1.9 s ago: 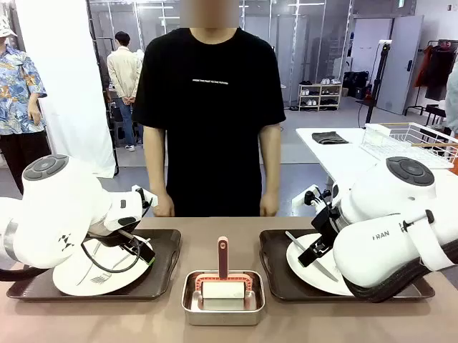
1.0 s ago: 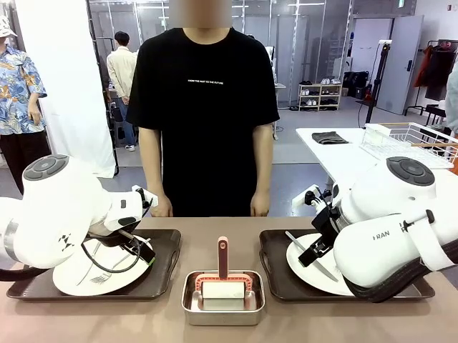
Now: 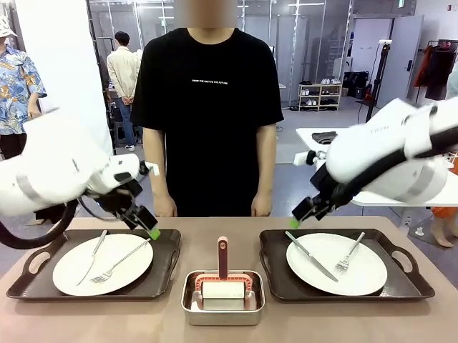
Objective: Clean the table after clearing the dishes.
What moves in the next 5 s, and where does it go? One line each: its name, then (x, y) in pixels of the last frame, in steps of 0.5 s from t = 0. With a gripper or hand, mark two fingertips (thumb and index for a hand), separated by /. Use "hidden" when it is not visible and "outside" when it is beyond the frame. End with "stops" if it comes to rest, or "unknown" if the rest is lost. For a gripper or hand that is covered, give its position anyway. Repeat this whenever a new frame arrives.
dark brown tray: (97, 264) (97, 264) (97, 264) (97, 264) (97, 264) (97, 264) (97, 264) (109, 255) (130, 240) (215, 206) (299, 169)
white plate: (103, 264) (103, 264) (103, 264) (103, 264) (103, 264) (103, 264) (103, 264) (114, 255) (134, 239) (216, 203) (297, 168)
silver knife: (92, 258) (92, 258) (92, 258) (92, 258) (92, 258) (92, 258) (92, 258) (103, 249) (122, 234) (201, 202) (290, 169)
silver fork: (120, 262) (120, 262) (120, 262) (120, 262) (120, 262) (120, 262) (120, 262) (131, 252) (149, 236) (227, 199) (299, 164)
hand on the left: (175, 215)/(171, 221) (175, 215)/(171, 221) (175, 215)/(171, 221) (177, 215)/(173, 221) (180, 215)/(176, 221) (143, 209)/(136, 214) (87, 218)/(78, 226) (74, 221)/(64, 230) (89, 216)/(78, 223) (164, 196)/(160, 205) (272, 177)/(265, 181)
hand on the right: (253, 214)/(258, 220) (253, 214)/(258, 220) (253, 214)/(258, 220) (254, 214)/(259, 220) (259, 215)/(264, 221) (238, 206)/(244, 213) (192, 222)/(200, 229) (179, 224)/(188, 231) (189, 211)/(198, 217) (240, 181)/(249, 185) (279, 153)/(278, 157)
robot's left gripper: (157, 239)/(137, 230) (116, 201)/(108, 208) (43, 188)/(45, 207) outside outside stops
robot's right gripper: (315, 221)/(292, 228) (336, 207)/(319, 197) (394, 201)/(386, 175) outside outside stops

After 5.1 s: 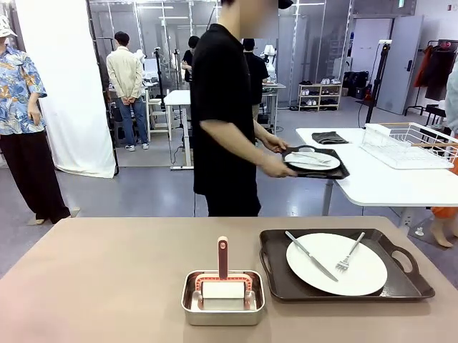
dark brown tray: (315, 162) (332, 158) (344, 156) (348, 155) stops
white plate: (312, 161) (328, 156) (341, 153) (346, 153) stops
silver knife: (307, 163) (324, 158) (338, 156) (343, 155) (343, 155) (343, 155) (343, 155) (343, 155) (343, 155) (346, 149) (346, 130)
silver fork: (312, 157) (327, 153) (340, 151) (344, 150) stops
dark gray cloth: (329, 138) (329, 138) (329, 138) (329, 138) (330, 134) (331, 127) (333, 120) (334, 126) (335, 135) (346, 140) (348, 127)
hand on the left: (295, 173)/(286, 177) (322, 170)/(314, 172) (338, 168)/(330, 170) (328, 169)/(322, 172) (319, 170)/(314, 173) (318, 168)/(313, 172) (317, 166)/(312, 170) (325, 159)/(321, 164) (336, 150)/(333, 157) (349, 146)/(346, 152) (351, 129)/(350, 136)
hand on the right: (286, 148)/(282, 152) (301, 145)/(298, 149) (312, 143)/(309, 147) (310, 140)/(306, 143) (311, 132)/(307, 136) (318, 122)/(315, 126) (326, 111)/(324, 117) (325, 119)/(326, 124) (323, 131)/(326, 136) (334, 128)/(334, 133) (333, 120)/(334, 125)
robot's left gripper: outside outside outside (57, 151)/(64, 162) (103, 165)/(119, 153) (122, 226)/(144, 199) (123, 224)/(145, 198) (140, 228)/(159, 203) (195, 229)/(203, 206) (219, 232)/(223, 210) (218, 240)/(221, 217)

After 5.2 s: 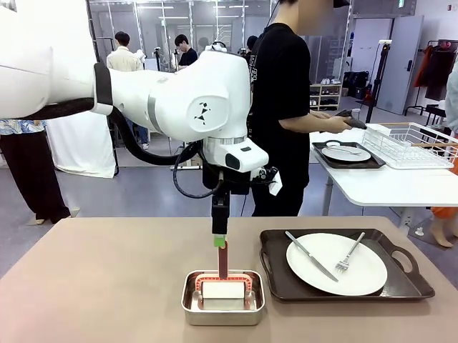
silver knife: (346, 121) (354, 126) (354, 121) (353, 114) (349, 109) (344, 103) (370, 109) (374, 123) stops
silver fork: (344, 150) (344, 150) (344, 150) (344, 150) (344, 150) (344, 150) (344, 150) (344, 150) (344, 149) (346, 143) (348, 136)
dark gray cloth: (348, 121) (368, 128) (364, 123) (354, 114) (351, 124) (348, 133) (337, 136) (340, 136) (344, 135) (351, 134) (359, 132)
pink lint roller: (223, 276) (223, 276) (223, 276) (223, 276) (223, 276) (223, 276) (223, 276) (224, 273) (214, 237) (200, 228) (185, 226)
hand on the left: (351, 120)/(351, 128) (370, 125)/(368, 135) (365, 120)/(363, 130) (354, 114)/(354, 121) (351, 122)/(350, 131) (349, 131)/(346, 141) (339, 133)/(336, 144) (343, 132)/(340, 144) (347, 131)/(343, 142) (353, 130)/(350, 141) (359, 130)/(357, 140)
hand on the right: (331, 116)/(333, 121) (331, 118)/(333, 123) (330, 116)/(333, 120) (329, 113)/(333, 117) (336, 110)/(337, 116) (343, 108)/(342, 114) (370, 114)/(372, 121) (342, 124)/(345, 130) (327, 129)/(331, 136) (327, 127)/(331, 133) (329, 123)/(333, 128)
robot's left gripper: (220, 244)/(222, 221) (224, 257)/(226, 232) (226, 270)/(228, 244) (224, 274)/(226, 248) (221, 273)/(222, 250) (222, 266)/(222, 255) (222, 260)/(222, 258) (221, 261)/(221, 255) (211, 219)/(211, 214) (192, 199)/(190, 195) (168, 202)/(161, 200)

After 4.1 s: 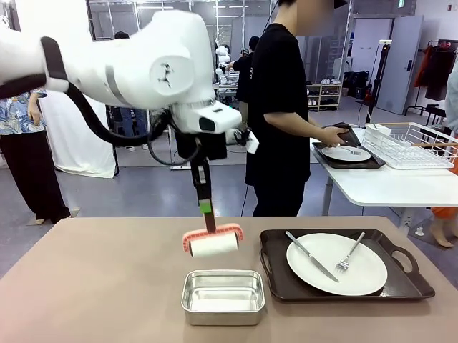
silver fork: (344, 149) (347, 142) (349, 134) (348, 125) (342, 118) (341, 118) (343, 102) (365, 99) (374, 120) (375, 124) (376, 126)
dark gray cloth: (344, 135) (352, 133) (361, 131) (361, 128) (345, 122) (355, 131) (354, 146) (340, 150) (342, 150) (343, 147) (345, 144)
pink lint roller: (211, 229) (197, 227) (182, 226) (174, 222) (173, 214) (159, 224) (152, 236) (147, 241) (147, 243) (147, 246) (144, 250)
hand on the left: (347, 131)/(343, 142) (354, 130)/(351, 141) (361, 130)/(359, 140) (361, 127)/(359, 136) (346, 121)/(346, 129) (356, 130)/(357, 138) (356, 144)/(355, 153) (342, 148)/(339, 157) (344, 148)/(341, 158) (348, 145)/(343, 156) (351, 142)/(345, 153)
hand on the right: (326, 130)/(330, 137) (327, 126)/(331, 132) (329, 122)/(333, 127) (330, 117)/(333, 122) (326, 113)/(328, 118) (326, 113)/(327, 118) (340, 104)/(337, 110) (365, 105)/(363, 112) (365, 122)/(366, 129) (340, 132)/(340, 140) (327, 136)/(326, 144)
robot's left gripper: (206, 210)/(205, 205) (187, 200)/(183, 196) (169, 203)/(162, 200) (170, 204)/(164, 202) (170, 193)/(163, 193) (150, 209)/(143, 212) (142, 222)/(136, 226) (136, 227)/(131, 230) (135, 227)/(130, 231) (134, 229)/(129, 233) (132, 238)/(128, 242)

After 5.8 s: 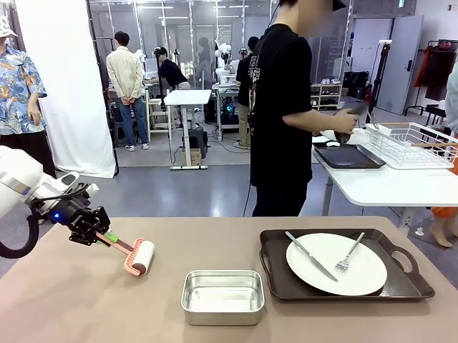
white plate: (341, 136) (340, 134) (340, 135) (341, 134) (342, 134) (343, 134) (360, 119) (382, 99) (402, 88) (411, 111) (419, 134)
dark gray cloth: (350, 121) (341, 129) (345, 135) (330, 126) (332, 126) (335, 126) (338, 134) (340, 142) (343, 149) (345, 145) (348, 141)
pink lint roller: (131, 252) (112, 252) (85, 252) (54, 250) (49, 249) (43, 249) (40, 236) (38, 219) (43, 205) (76, 195) (110, 186)
hand on the left: (357, 117)/(352, 131) (351, 127)/(356, 133) (349, 134)/(355, 140) (333, 125)/(338, 129) (335, 125)/(340, 130) (337, 125)/(342, 130) (339, 135)/(340, 140) (341, 146)/(337, 151) (343, 155)/(335, 160) (346, 151)/(338, 156) (348, 147)/(341, 152)
hand on the right: (320, 131)/(323, 136) (315, 129)/(320, 136) (314, 129)/(320, 136) (315, 129)/(321, 136) (317, 129)/(322, 136) (318, 129)/(323, 136) (338, 114)/(341, 120) (362, 94)/(362, 100) (379, 82)/(377, 86) (366, 98)/(367, 98) (353, 115)/(356, 111)
robot's left gripper: (117, 242)/(112, 246) (97, 243)/(92, 247) (69, 243)/(64, 246) (40, 238)/(34, 240) (30, 234)/(23, 235) (32, 233)/(25, 234) (36, 220)/(28, 220) (29, 186)/(21, 186) (29, 189)/(22, 189) (31, 188)/(23, 188) (99, 170)/(96, 167)

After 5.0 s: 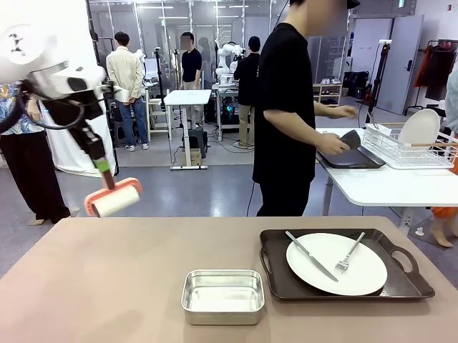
dark gray cloth: (348, 141) (336, 118) (323, 119) (326, 139) stops
pink lint roller: (110, 186) (157, 202) (211, 226) (230, 254) (226, 263) (224, 271) (225, 273) stops
hand on the left: (348, 147)/(341, 152) (335, 118)/(333, 126) (323, 122)/(324, 130) (315, 147)/(311, 154) (295, 173)/(298, 176) (279, 179)/(285, 180) (252, 176)/(257, 178) (169, 188)/(165, 196) (169, 191)/(165, 199) (185, 198)/(181, 206) (196, 204)/(192, 212)
hand on the right: (353, 115)/(356, 111) (323, 116)/(326, 120) (316, 114)/(319, 119) (321, 131)/(324, 136) outside outside (284, 171)/(289, 176) (253, 190)/(257, 195) (260, 197)/(264, 202) (274, 207)/(278, 211) (285, 210)/(288, 215)
robot's left gripper: (99, 170)/(96, 167) (150, 185)/(149, 180) (210, 210)/(211, 204) (228, 238)/(229, 231) (224, 250)/(225, 244) (223, 257)/(223, 251) (224, 259)/(225, 253) (225, 263)/(225, 257) (225, 262)/(226, 256) (223, 272)/(223, 248) (225, 266)/(225, 240)

